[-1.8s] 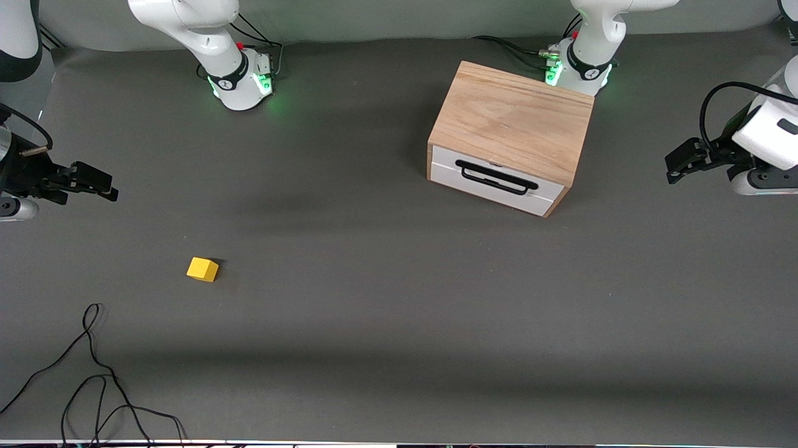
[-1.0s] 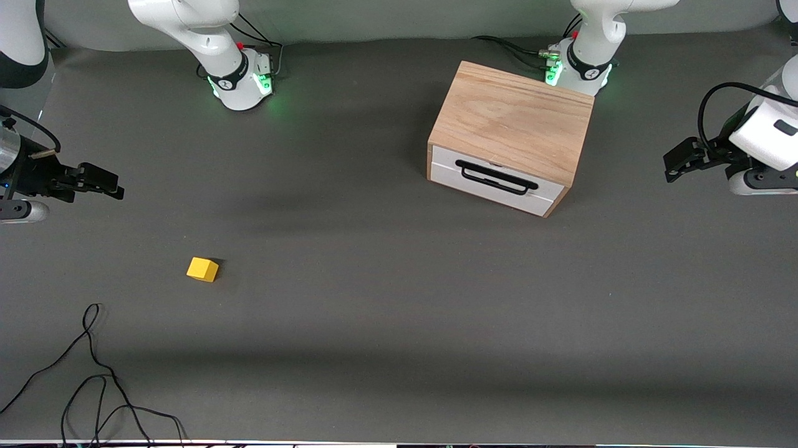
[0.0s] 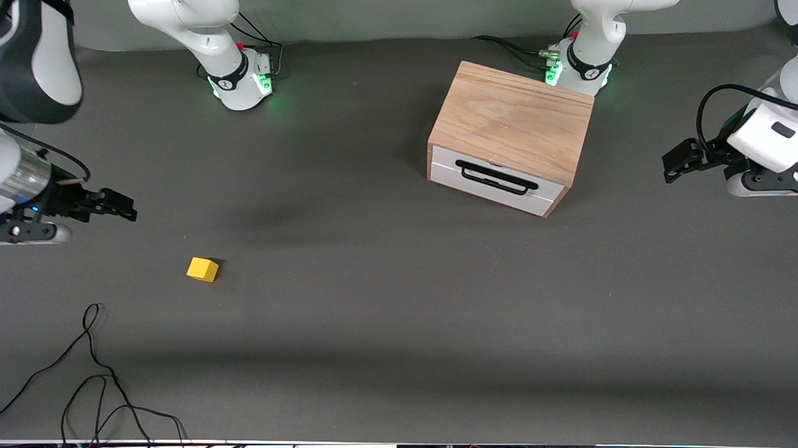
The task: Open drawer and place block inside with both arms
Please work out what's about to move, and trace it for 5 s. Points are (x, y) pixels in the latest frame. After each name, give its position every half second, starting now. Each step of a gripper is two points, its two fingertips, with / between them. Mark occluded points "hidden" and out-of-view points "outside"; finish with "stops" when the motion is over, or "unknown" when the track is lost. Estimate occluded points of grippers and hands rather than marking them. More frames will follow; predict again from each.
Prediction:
yellow block: (202, 269) (202, 269) (202, 269) (202, 269) (202, 270) (202, 270) (201, 270) (177, 265) (150, 244) (129, 215) (108, 187)
robot's left gripper: (669, 178)/(725, 176) (669, 178)/(725, 176) (669, 178)/(725, 176) (669, 178)/(725, 176) (669, 178)/(725, 176) (669, 178)/(725, 176) (670, 178)/(726, 176) (670, 178)/(726, 176) (661, 184)/(715, 182) (629, 185)/(676, 179) (544, 196)/(582, 174)
robot's right gripper: (91, 219)/(134, 218) (127, 252)/(165, 252) (164, 270)/(197, 271) (182, 271)/(213, 272) (187, 272)/(217, 273) (187, 271)/(217, 272) (196, 270)/(214, 271) (178, 267)/(197, 267) (125, 233)/(149, 232) (93, 189)/(120, 188) (101, 185)/(128, 184)

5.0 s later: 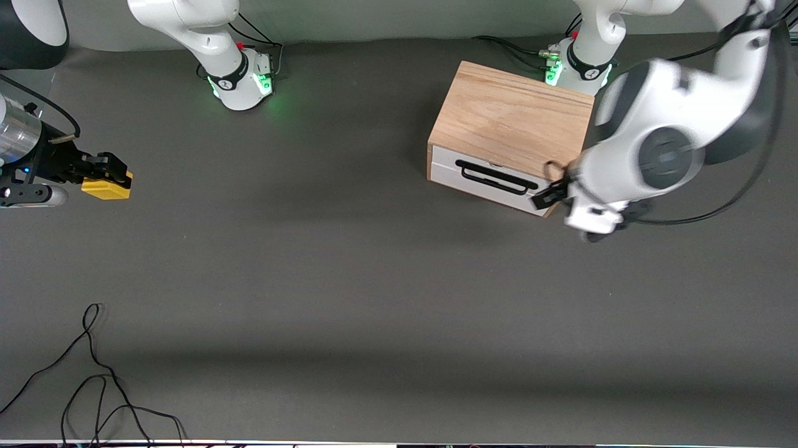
white-fronted wooden drawer with black handle: (496, 175) (496, 175) (496, 175) (496, 177) (494, 181) (492, 186) (490, 188) (490, 189) stops
robot's left gripper: (540, 197)/(577, 174) (501, 205)/(527, 176) (488, 212)/(505, 180) (480, 214)/(495, 183) (473, 229)/(488, 197) (471, 243)/(485, 211) (466, 248)/(481, 216) (475, 241)/(490, 208) (481, 237)/(497, 204) (477, 249)/(492, 217) (472, 257)/(488, 225)

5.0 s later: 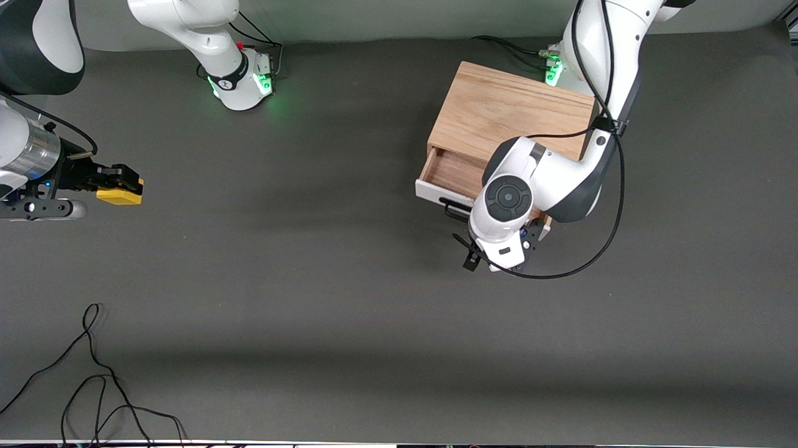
yellow block: (121, 192) (121, 192) (121, 192) (144, 187) (212, 173) (319, 163) (412, 170) (442, 179) (446, 185) (449, 192) (448, 193)
robot's left gripper: (472, 258)/(487, 226) (466, 276)/(482, 245) (507, 248)/(530, 212) (600, 194)/(647, 169) (641, 201)/(696, 195) (640, 203)/(696, 197) (666, 203)/(718, 198) (653, 197)/(706, 194) (657, 194)/(710, 192) (665, 180)/(718, 179) (667, 178)/(722, 178)
robot's right gripper: (114, 191)/(139, 190) (114, 191)/(139, 190) (114, 191)/(139, 190) (123, 188)/(148, 188) (190, 175)/(215, 177) (309, 155)/(333, 161) (409, 166)/(431, 175) (440, 182)/(460, 190) (441, 187)/(460, 195) (438, 191)/(457, 199) (434, 184)/(467, 198)

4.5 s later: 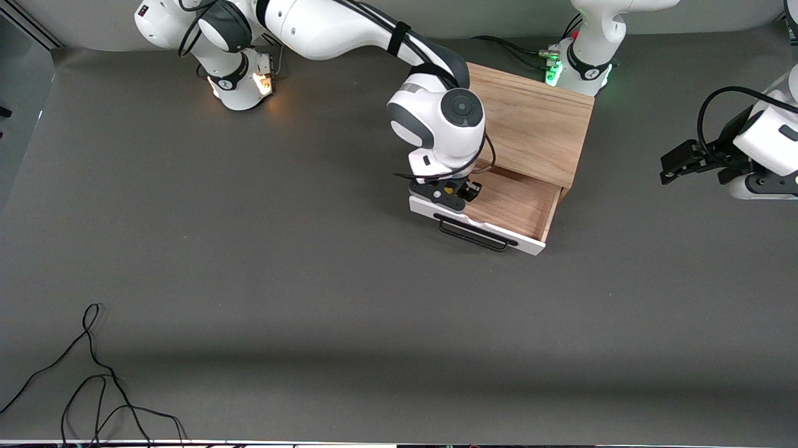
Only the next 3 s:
robot's right gripper: (438, 191)/(457, 199) (434, 184)/(467, 198) (402, 152)/(441, 170) (274, 161)/(321, 173) (137, 187)/(185, 189) (74, 195)/(121, 193) (56, 199)/(104, 195)

